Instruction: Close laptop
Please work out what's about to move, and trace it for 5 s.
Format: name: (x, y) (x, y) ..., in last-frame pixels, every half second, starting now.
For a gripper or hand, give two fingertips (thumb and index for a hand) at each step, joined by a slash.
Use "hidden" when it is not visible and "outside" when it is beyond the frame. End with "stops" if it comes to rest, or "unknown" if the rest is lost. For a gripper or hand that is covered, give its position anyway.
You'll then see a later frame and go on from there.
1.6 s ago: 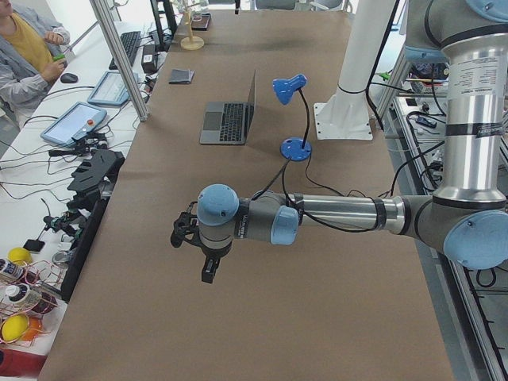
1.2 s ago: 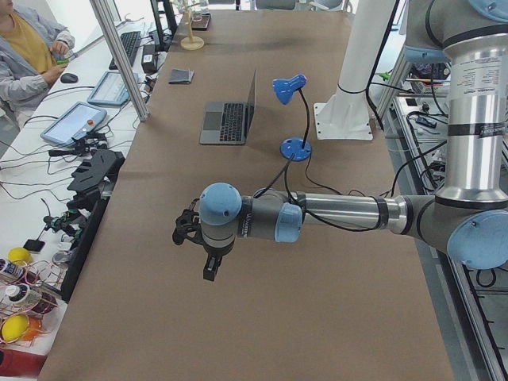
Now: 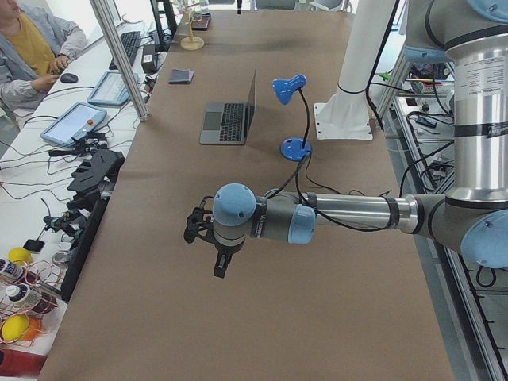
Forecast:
hand on the left: (57, 75)/(60, 77) (55, 74)/(59, 77) (54, 72)/(58, 78) (53, 73)/(56, 80) (52, 66)/(55, 73) (51, 54)/(54, 60) (50, 44)/(54, 50) (52, 43)/(56, 49) (54, 41)/(59, 48) (55, 60)/(60, 65) (56, 71)/(60, 75)
robot's left gripper: (221, 270)/(231, 241) (218, 250)/(225, 221) (220, 189)/(222, 164) (235, 141)/(235, 130) (253, 124)/(253, 124) (257, 119)/(257, 119) (257, 115)/(257, 115) (263, 115)/(263, 115) (261, 112)/(261, 112) (241, 112)/(241, 112) (217, 118)/(217, 118)
robot's right gripper: (238, 13)/(238, 7) (238, 18)/(238, 13) (241, 35)/(241, 31) (256, 54)/(256, 53) (267, 66)/(267, 66) (264, 72)/(264, 72) (259, 74)/(259, 74) (258, 74)/(258, 74) (252, 73)/(252, 73) (243, 72)/(243, 72) (231, 77)/(231, 77)

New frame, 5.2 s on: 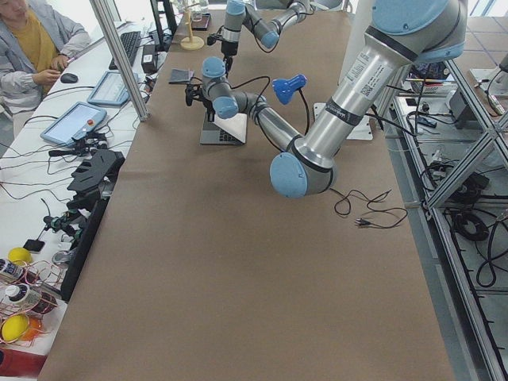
robot's left gripper: (211, 121)/(211, 120) (199, 126)/(199, 126) (197, 132)/(197, 132) (201, 135)/(201, 135) (192, 129)/(192, 129) (194, 124)/(194, 124) (186, 150)/(189, 144) (192, 224)/(205, 203) (216, 288)/(229, 261) (220, 297)/(230, 268) (218, 291)/(229, 262)
robot's right gripper: (224, 80)/(224, 80) (213, 91)/(213, 91) (209, 95)/(209, 95) (210, 97)/(210, 97) (210, 98)/(210, 98) (204, 86)/(204, 86) (203, 45)/(205, 44) (221, 18)/(221, 12) (235, 9)/(233, 2) (239, 9)/(237, 2) (240, 10)/(238, 3)

